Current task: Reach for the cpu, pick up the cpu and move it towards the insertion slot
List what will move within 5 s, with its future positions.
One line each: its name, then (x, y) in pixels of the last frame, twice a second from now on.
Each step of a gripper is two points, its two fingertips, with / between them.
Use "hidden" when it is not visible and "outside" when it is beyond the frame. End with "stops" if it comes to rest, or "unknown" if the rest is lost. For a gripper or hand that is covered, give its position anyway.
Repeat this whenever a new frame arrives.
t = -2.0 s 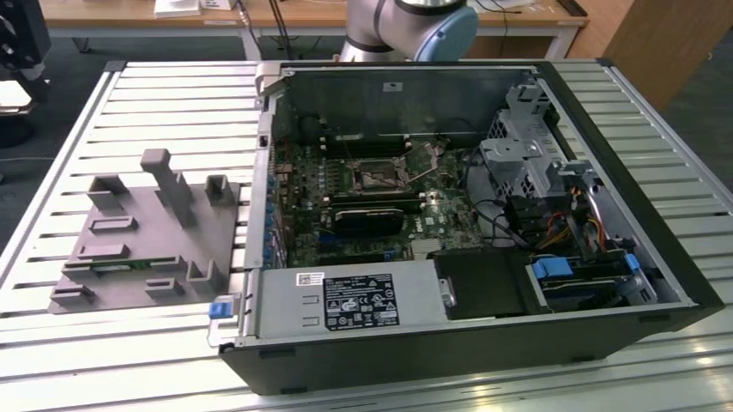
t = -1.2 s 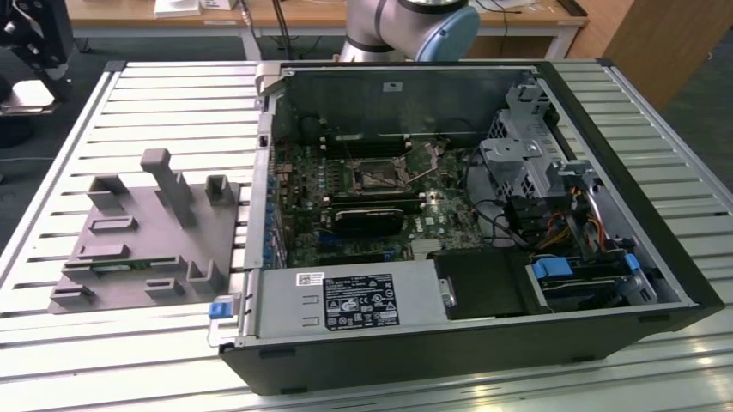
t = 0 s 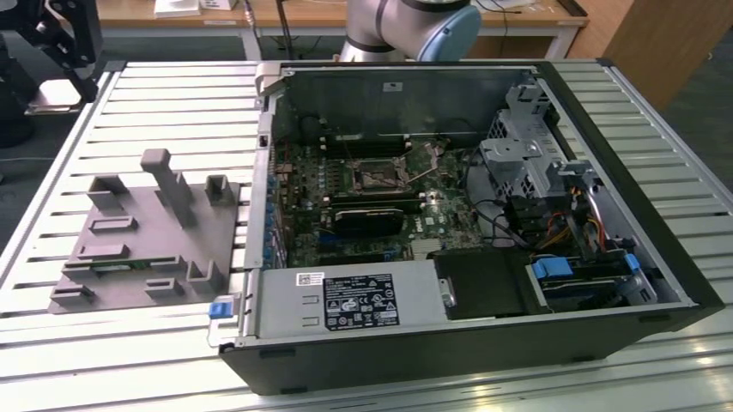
silver square cpu: (56, 95) (66, 94) (77, 94) (91, 94) (102, 94) (112, 93) (121, 93) (130, 93) (139, 93) (148, 93) (157, 93)
gripper: (89, 97)/(38, 98) (97, 97)/(46, 98) (109, 96)/(59, 98) (122, 96)/(72, 98) (134, 96)/(85, 97) (143, 96)/(94, 97) (151, 96)/(103, 97) (160, 95)/(112, 97) (169, 95)/(121, 97) (179, 95)/(131, 96) (187, 95)/(140, 96)

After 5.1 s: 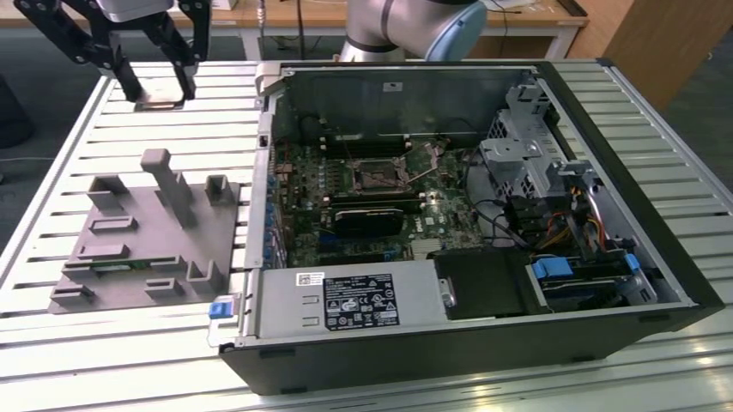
silver square cpu: (159, 93) (169, 92) (178, 92) (189, 92) (199, 92) (215, 91) (230, 90) (245, 89) (259, 88) (274, 86) (289, 83)
gripper: (188, 95)/(141, 96) (199, 94)/(151, 96) (206, 94)/(159, 96) (216, 94)/(170, 95) (227, 94)/(181, 95) (241, 94)/(195, 95) (256, 93)/(211, 95) (269, 93)/(224, 94) (283, 92)/(239, 93) (298, 89)/(254, 91) (313, 86)/(270, 88)

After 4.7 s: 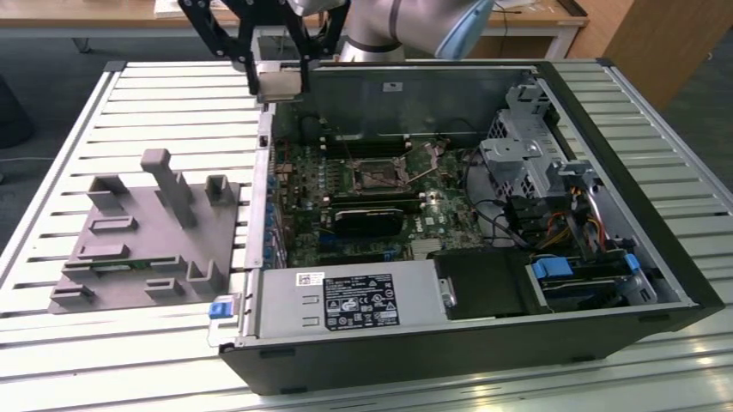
silver square cpu: (279, 86) (296, 82) (311, 78) (325, 74) (333, 70) (340, 66) (348, 61) (355, 57) (366, 54) (377, 54) (386, 54)
gripper: (304, 88)/(260, 89) (319, 85)/(277, 86) (333, 81)/(292, 82) (346, 77)/(306, 78) (354, 72)/(315, 73) (360, 68)/(322, 69) (367, 63)/(329, 64) (374, 58)/(337, 59) (384, 57)/(347, 57) (395, 57)/(358, 57) (405, 57)/(369, 57)

